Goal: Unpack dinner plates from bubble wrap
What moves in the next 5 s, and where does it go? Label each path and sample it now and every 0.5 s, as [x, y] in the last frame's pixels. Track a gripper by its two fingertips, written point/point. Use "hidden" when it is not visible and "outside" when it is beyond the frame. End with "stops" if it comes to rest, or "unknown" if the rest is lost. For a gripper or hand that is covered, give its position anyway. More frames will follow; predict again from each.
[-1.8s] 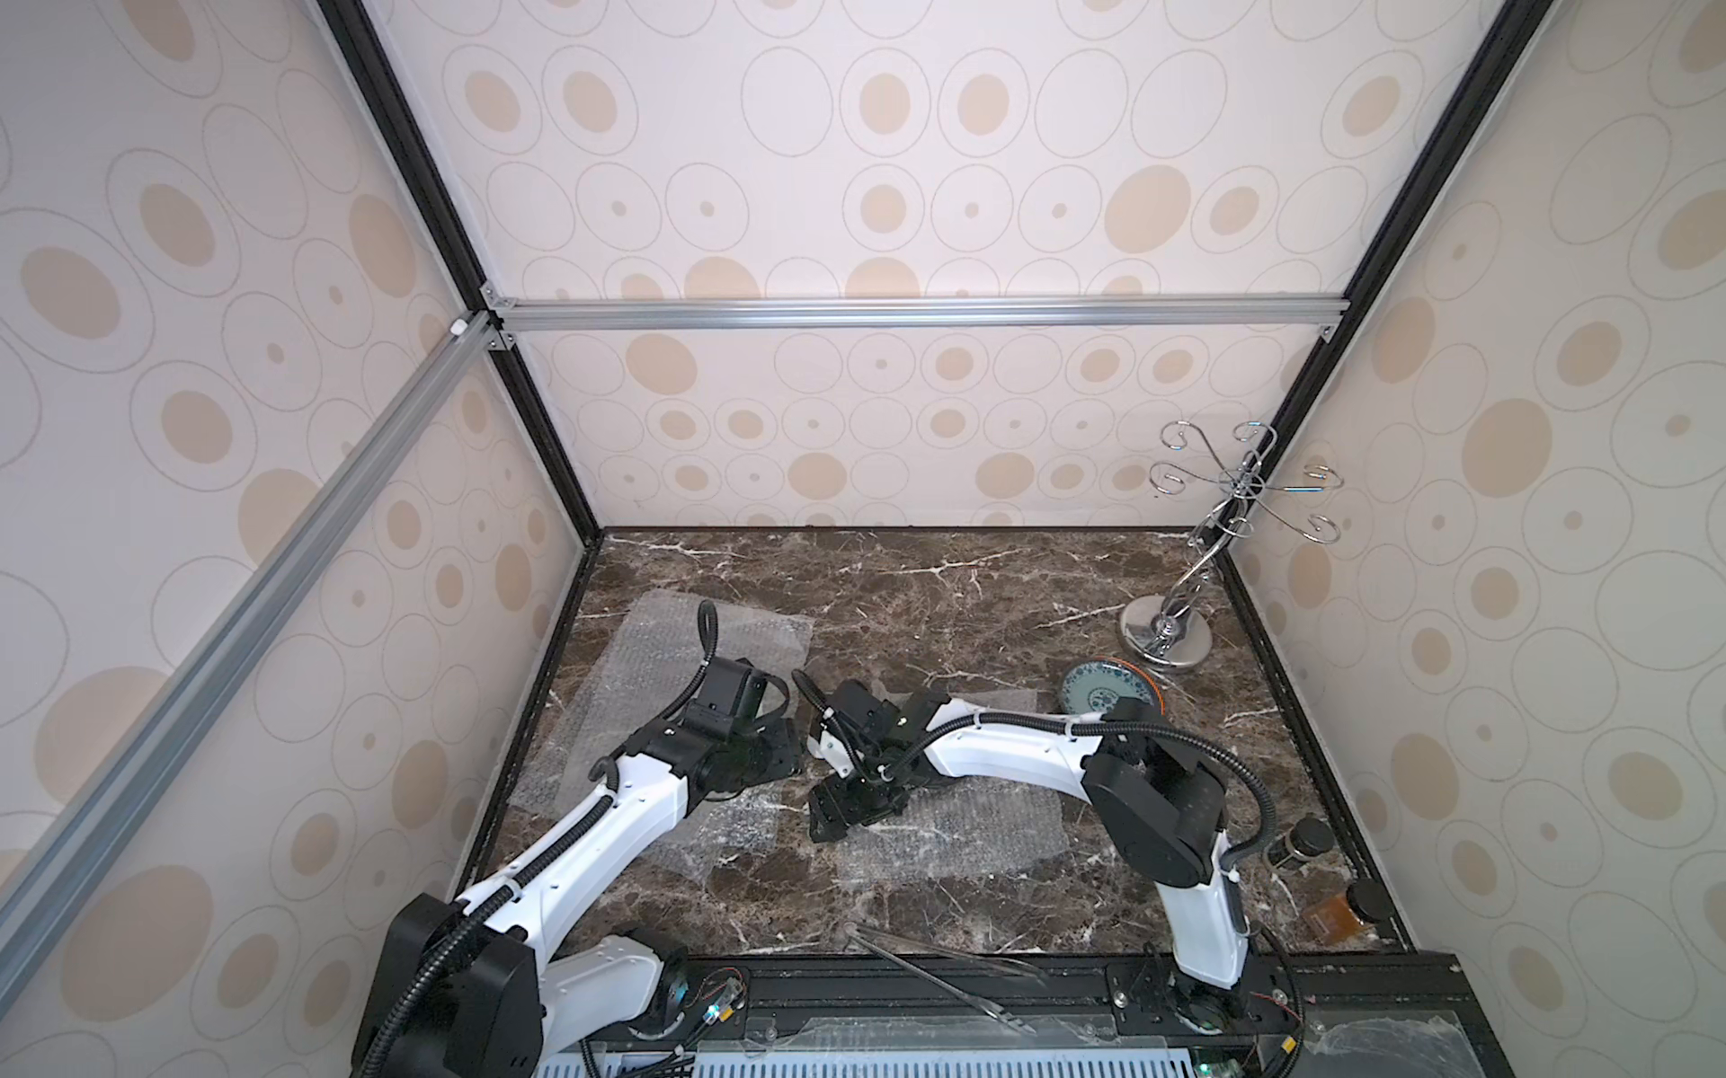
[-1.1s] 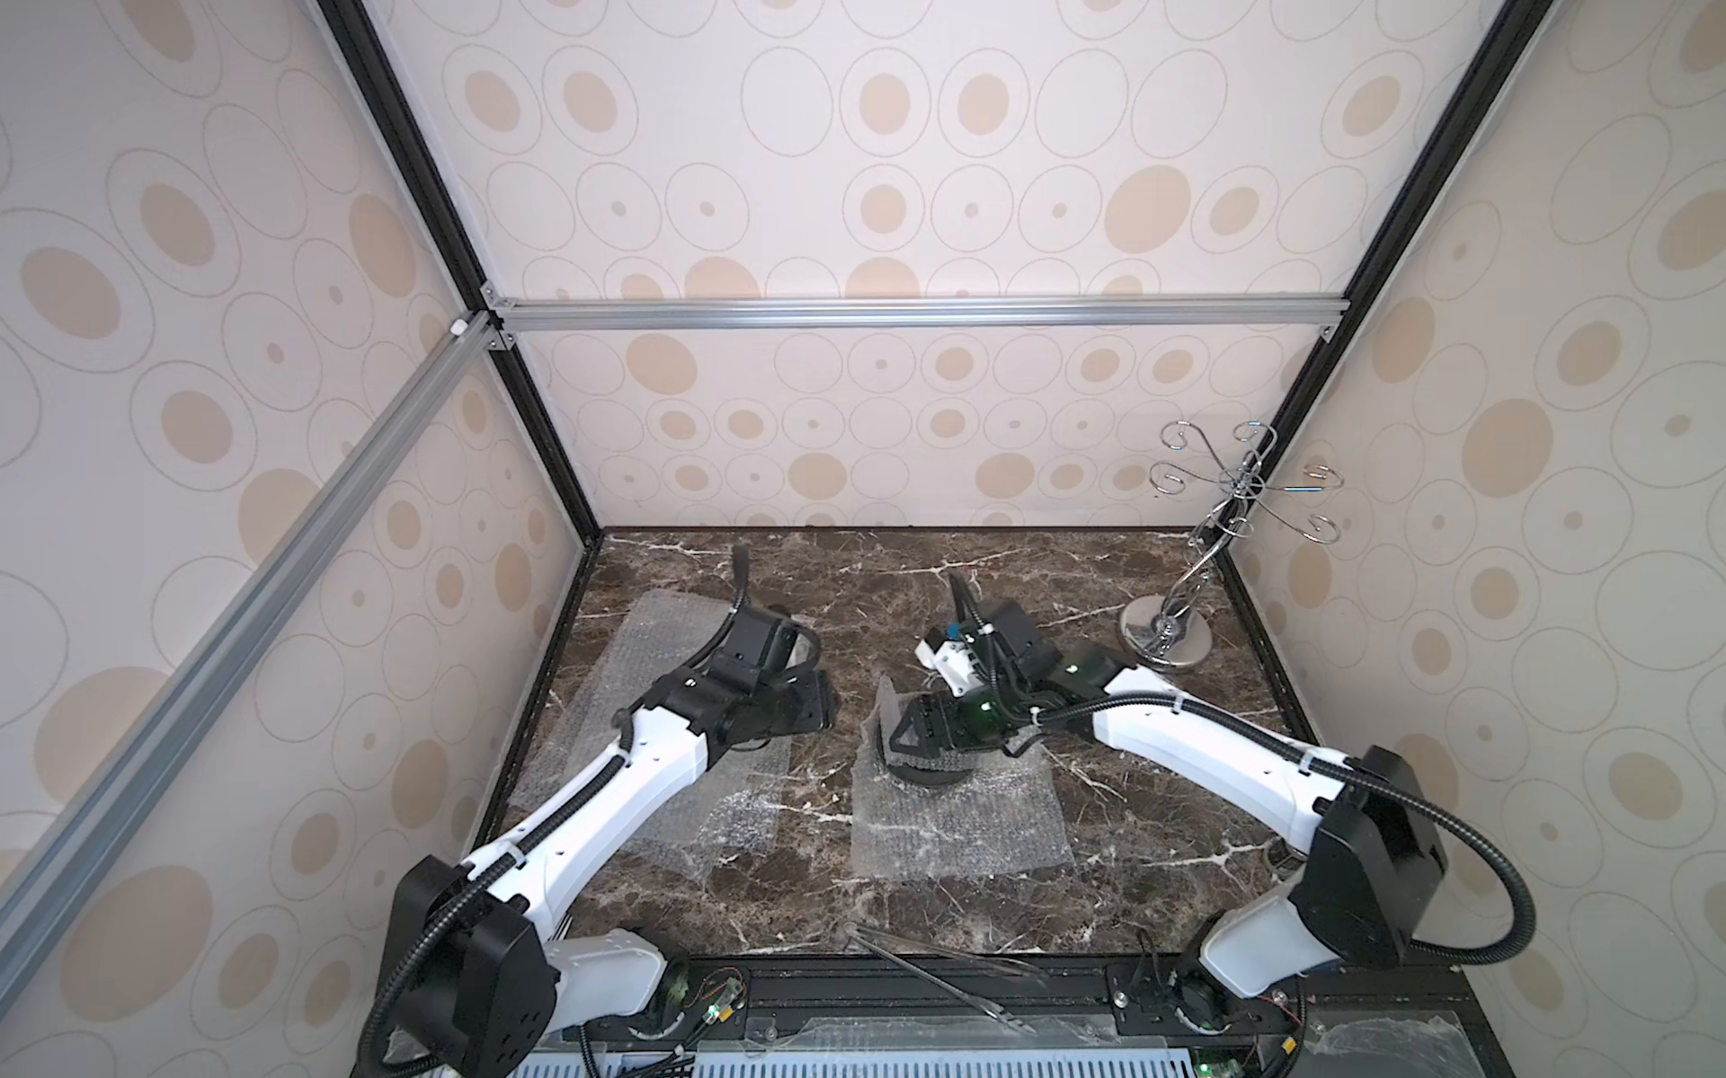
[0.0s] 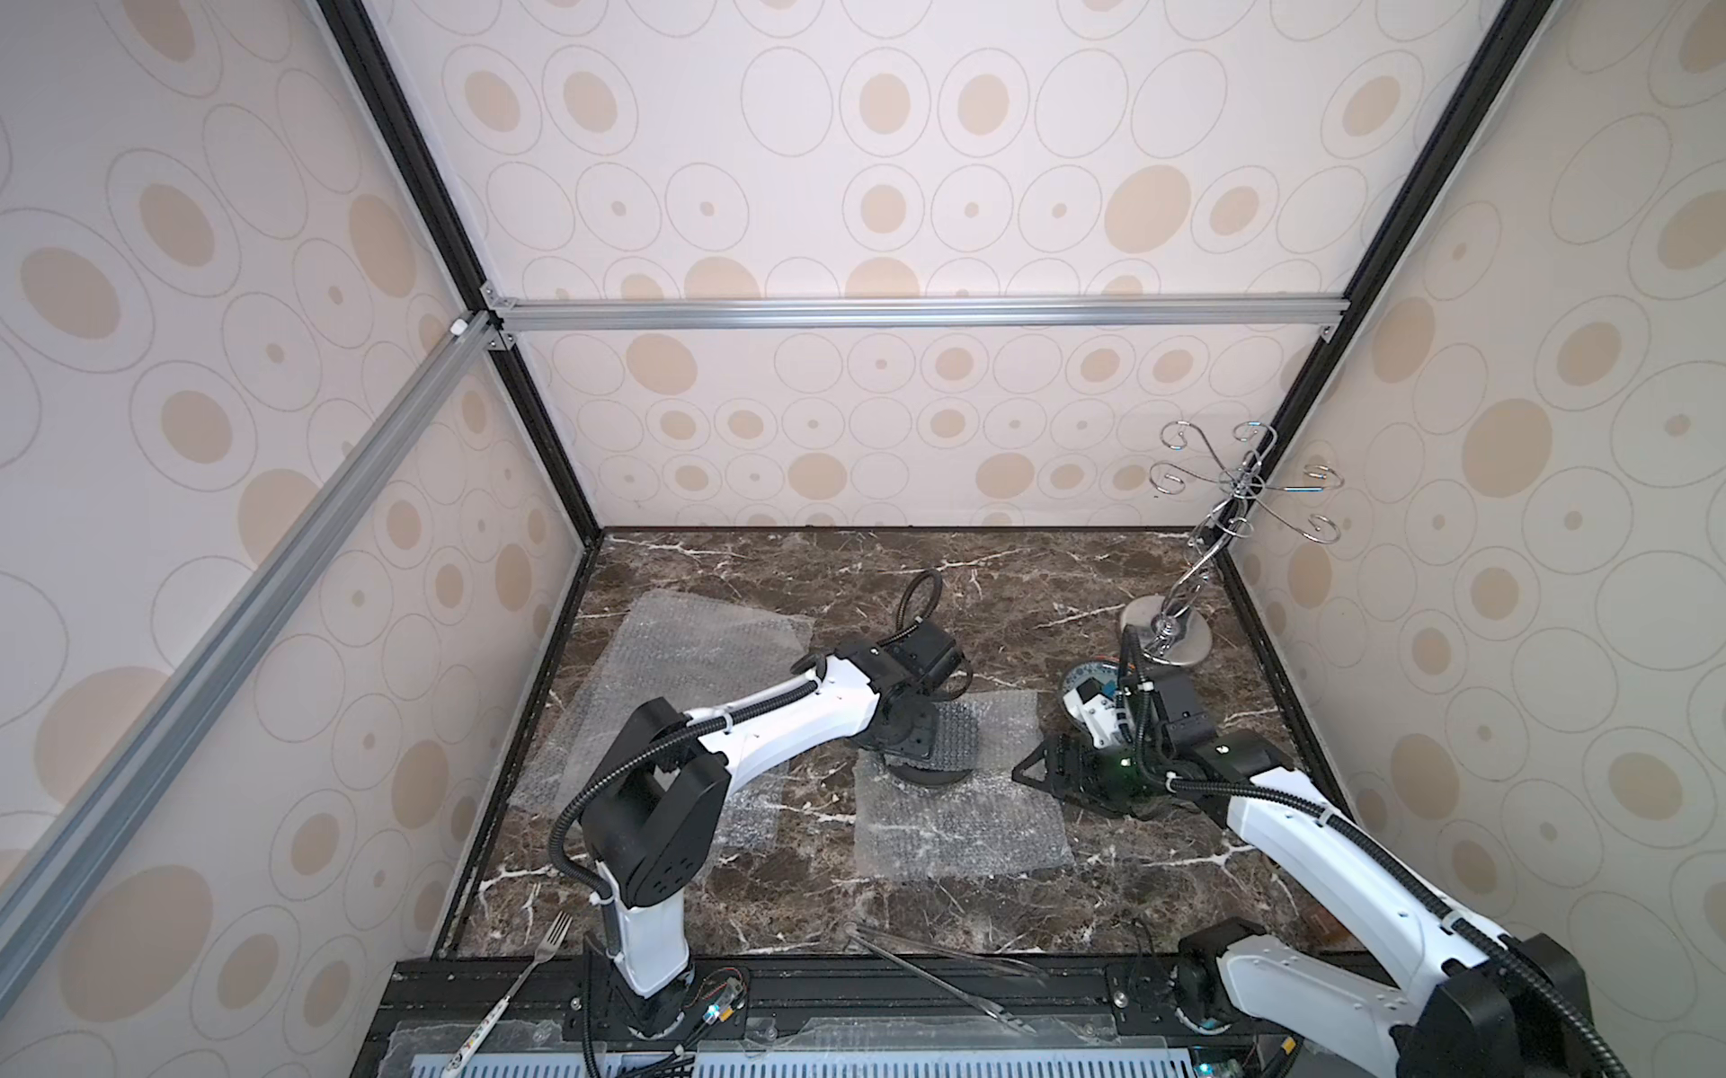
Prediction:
robot's left gripper: [872, 736]/[919, 745] [893, 735]/[914, 740] [911, 715]/[913, 715] [919, 683]/[921, 683] [905, 664]/[906, 664] [893, 643]/[894, 642] [880, 636]/[881, 635] [867, 640]/[868, 638] [847, 632]/[848, 631] [840, 632]/[841, 631] [829, 631]/[846, 614]
robot's right gripper: [1014, 774]/[1050, 790] [1013, 776]/[1049, 791] [1011, 778]/[1046, 794] [1003, 783]/[1039, 796] [992, 789]/[1033, 793] [980, 794]/[1022, 794] [986, 824]/[1029, 823] stops

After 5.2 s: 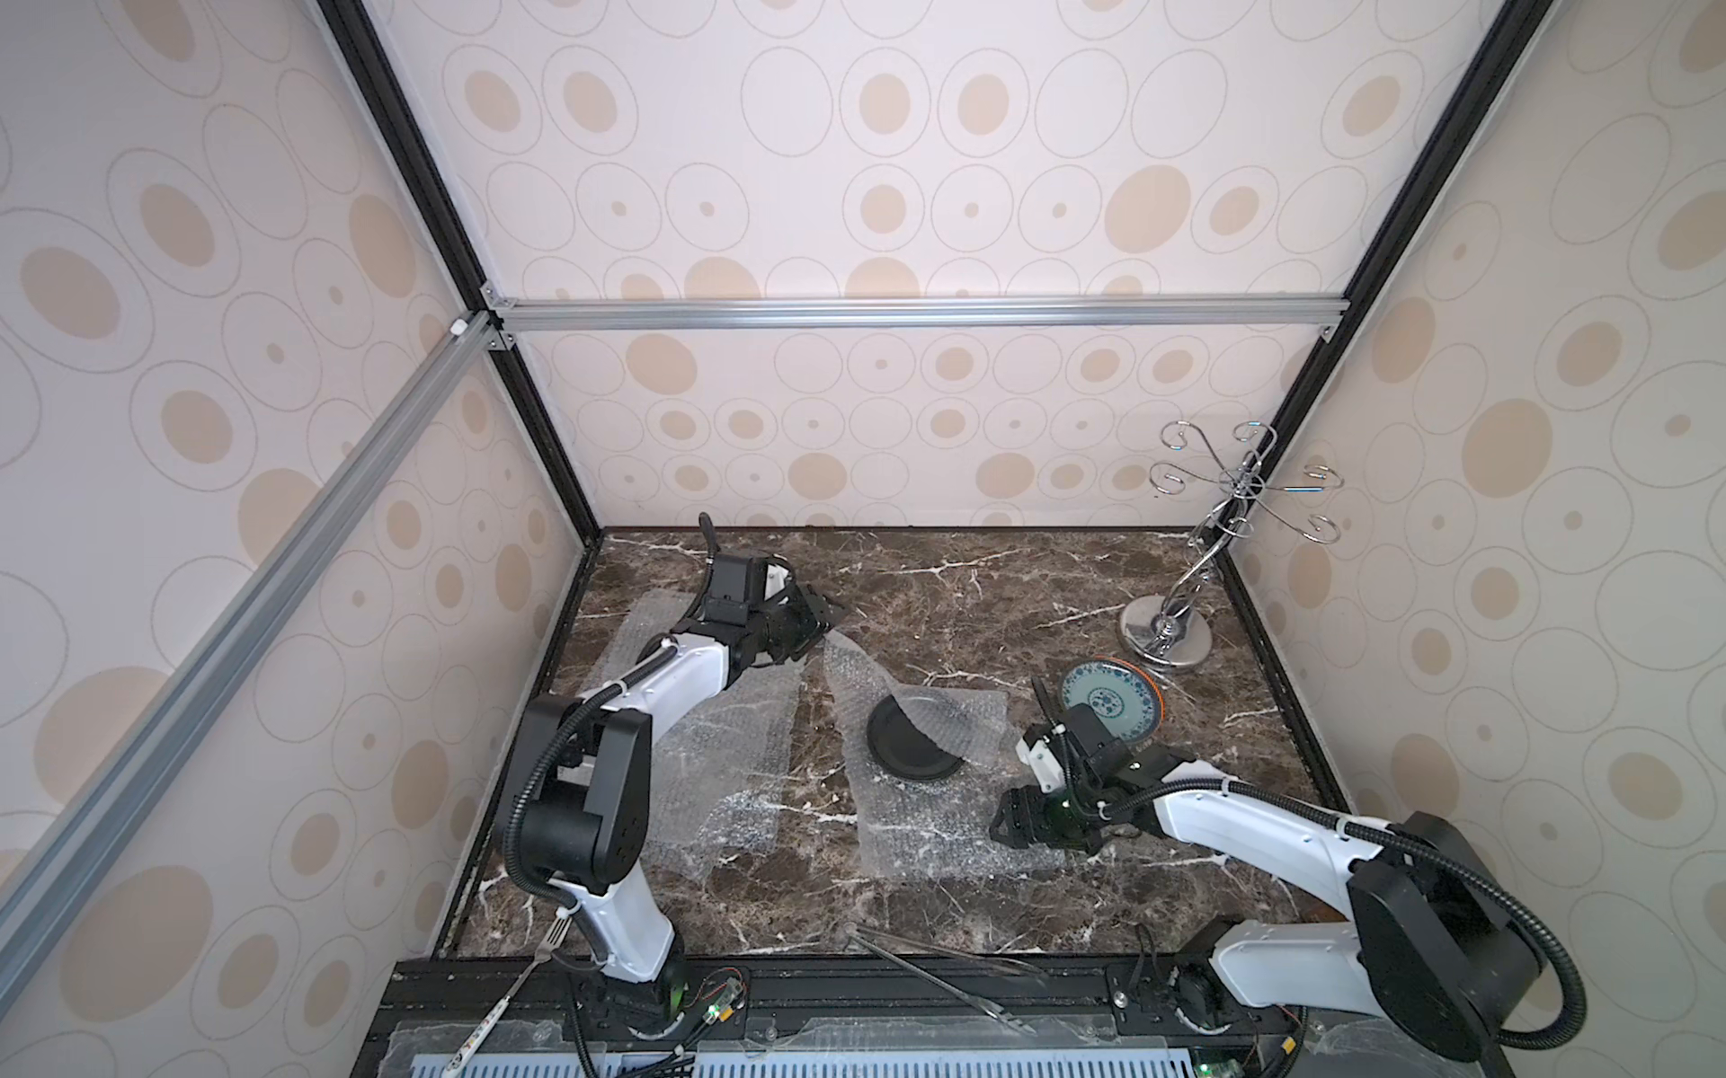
robot's left gripper: [828, 627]/[848, 608] [832, 640]/[861, 620] [835, 687]/[874, 670] [855, 819]/[897, 807] [897, 819]/[939, 810] [911, 774]/[954, 764] [915, 790]/[955, 782] [925, 814]/[965, 809] [934, 821]/[972, 817] [938, 838]/[974, 834] [948, 844]/[984, 841]
robot's right gripper: [991, 832]/[1033, 833] [982, 790]/[1024, 793] [976, 772]/[1019, 783] [976, 761]/[1017, 773] [976, 751]/[1004, 759] [980, 746]/[993, 750] [983, 722]/[983, 722] [980, 710]/[980, 710] [983, 706]/[983, 706] [988, 665]/[988, 665] [1004, 636]/[1005, 636]

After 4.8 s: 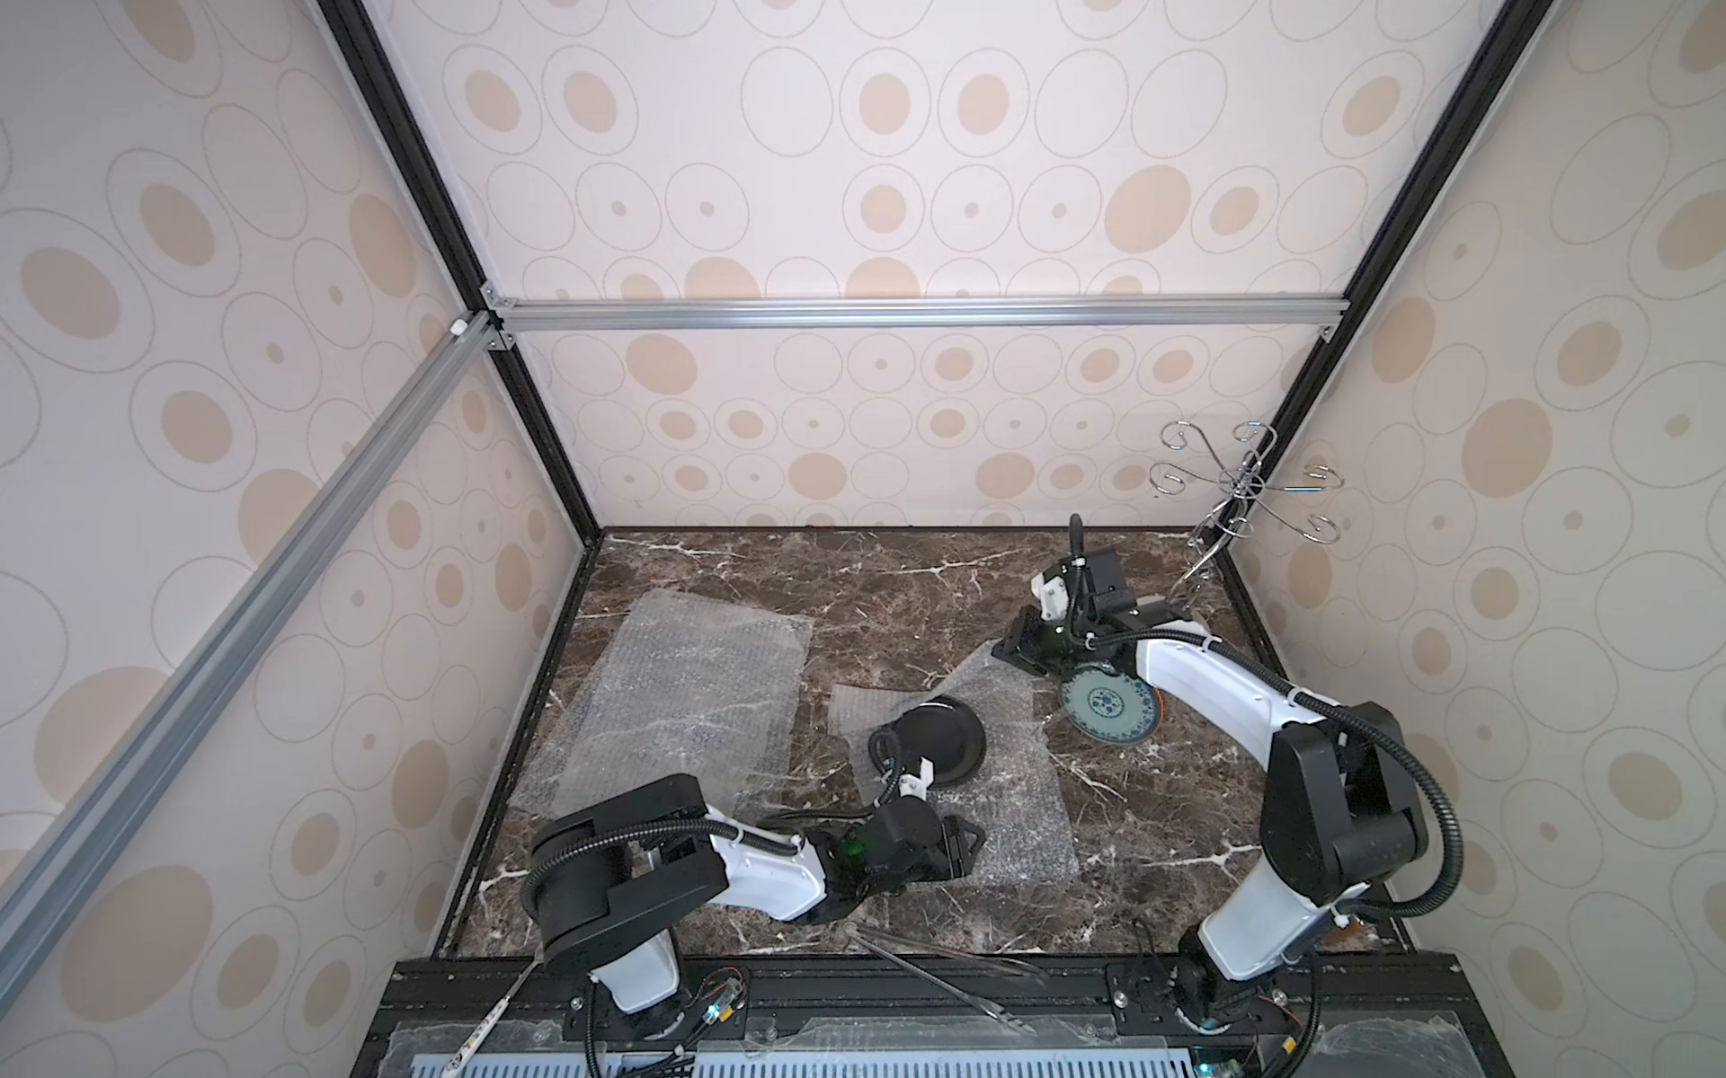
black dinner plate: [936, 741] [940, 739] [941, 738] [941, 738] [941, 738] [941, 738] [941, 738] [939, 738] [934, 736] [936, 734] [967, 715]
robot's left gripper: [948, 844]/[983, 840] [948, 845]/[984, 841] [948, 844]/[985, 841] [954, 812]/[999, 809] [875, 714]/[927, 698] [849, 717]/[901, 696] [843, 735]/[895, 715] [841, 743]/[893, 723] [838, 750]/[891, 730] stops
robot's right gripper: [995, 648]/[995, 648] [1006, 632]/[1006, 632] [1009, 597]/[1030, 609] [1001, 575]/[1041, 589] [997, 678]/[1046, 689] [995, 753]/[1035, 766] [982, 755]/[1012, 769] [974, 757]/[992, 766] [971, 751]/[979, 755] [977, 743]/[980, 744] [996, 732]/[998, 733]

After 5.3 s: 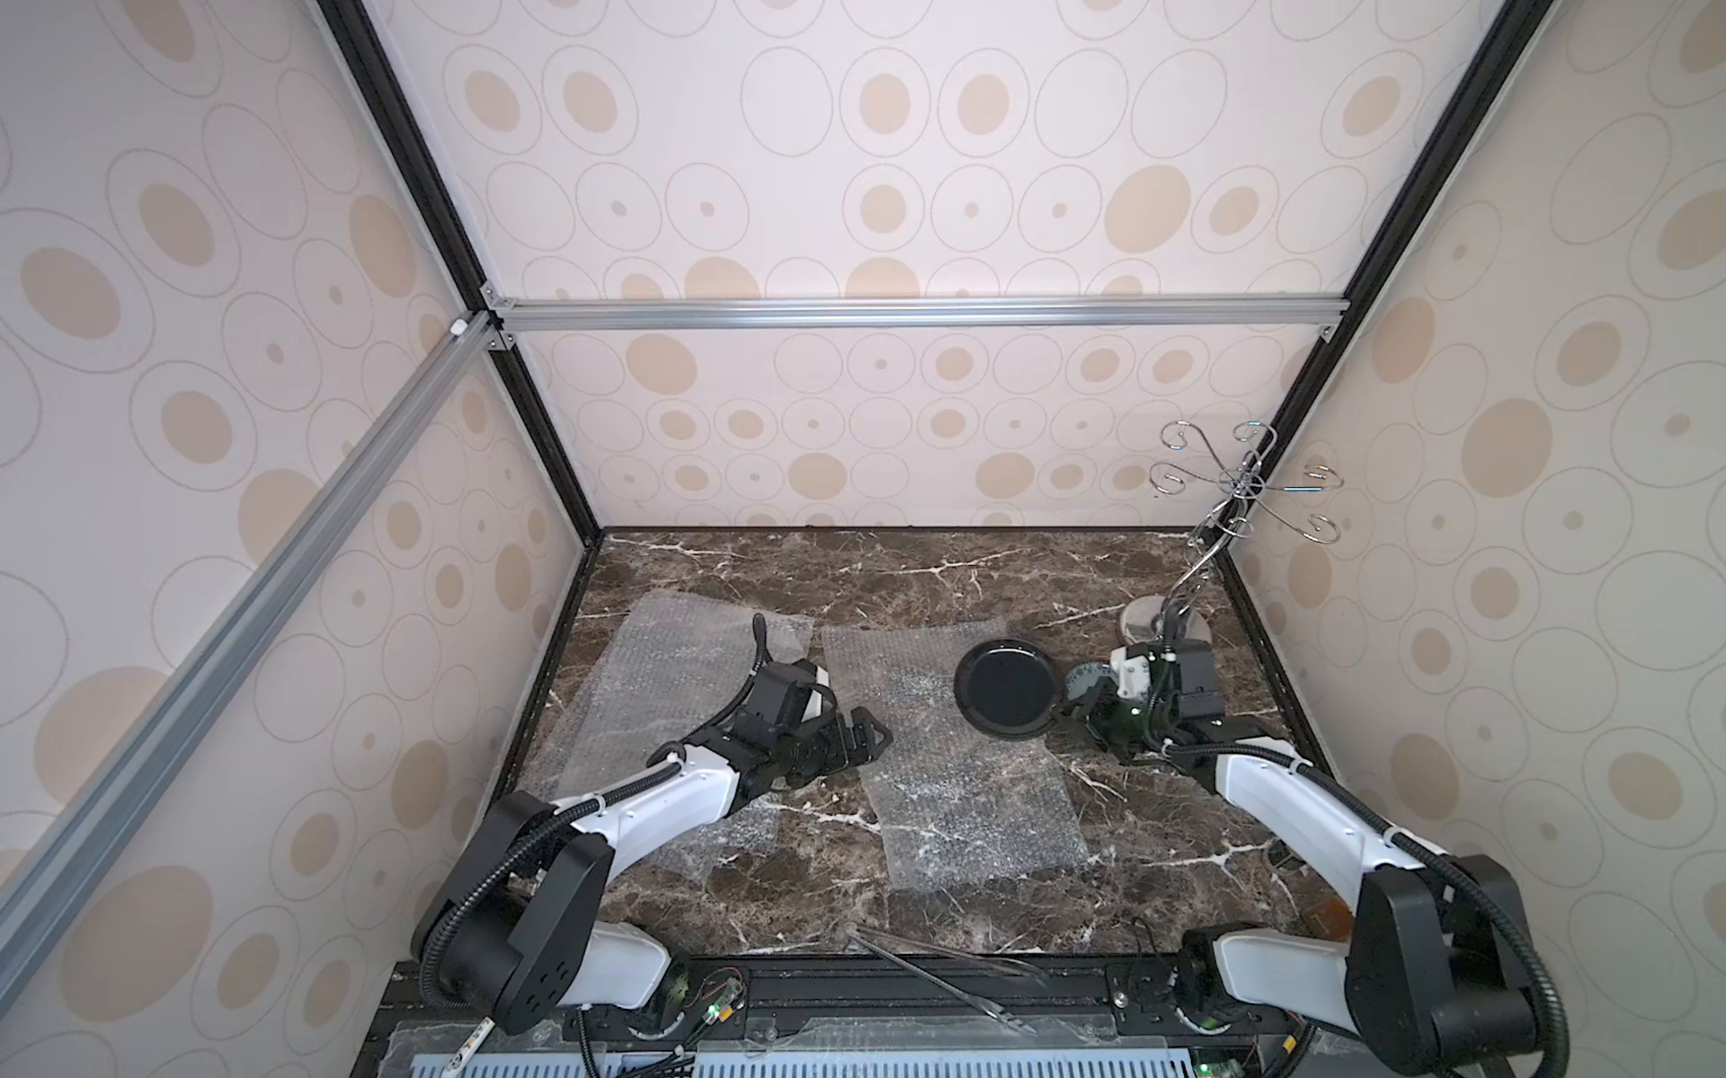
black dinner plate: [1009, 687] [1095, 687] [1106, 685] [1106, 687] stops
robot's left gripper: [836, 757]/[888, 737] [836, 757]/[888, 737] [824, 763]/[876, 747] [840, 752]/[859, 747] [843, 740]/[844, 740] [813, 736]/[840, 730] [778, 690]/[840, 678] [684, 656]/[757, 648] [639, 665]/[709, 654] stops
robot's right gripper: [1054, 711]/[1056, 712] [1137, 719]/[1138, 721] [1149, 714]/[1150, 716] [1150, 717]/[1150, 719] [1150, 719]/[1150, 720] [1150, 727]/[1152, 729] [1158, 705]/[1180, 737] [1146, 681]/[1200, 712] [1123, 679]/[1186, 693] [1098, 674]/[1162, 675] [1095, 671]/[1159, 669]

